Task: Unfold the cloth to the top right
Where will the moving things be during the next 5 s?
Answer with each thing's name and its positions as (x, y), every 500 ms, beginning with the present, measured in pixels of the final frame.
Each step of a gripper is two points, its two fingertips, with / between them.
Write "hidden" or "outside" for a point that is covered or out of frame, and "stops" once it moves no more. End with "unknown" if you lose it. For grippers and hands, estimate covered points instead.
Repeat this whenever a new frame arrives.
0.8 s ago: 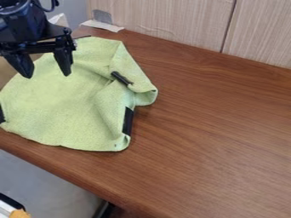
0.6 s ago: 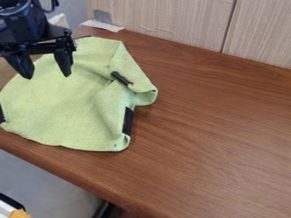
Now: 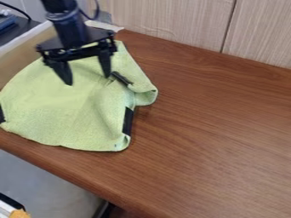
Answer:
green cloth: (76, 96) (77, 96) (78, 96) (79, 95) (80, 95) (79, 96) (81, 96) (104, 94) (110, 95) stops
black robot gripper: (70, 85)/(107, 77) (101, 87)/(136, 80) (107, 85)/(139, 79) (113, 83)/(142, 78) (119, 81)/(145, 77) (127, 79)/(137, 78) (140, 65)/(146, 64) (181, 52)/(188, 51) (182, 59)/(199, 56) (174, 65)/(203, 62) (166, 37)/(202, 35)

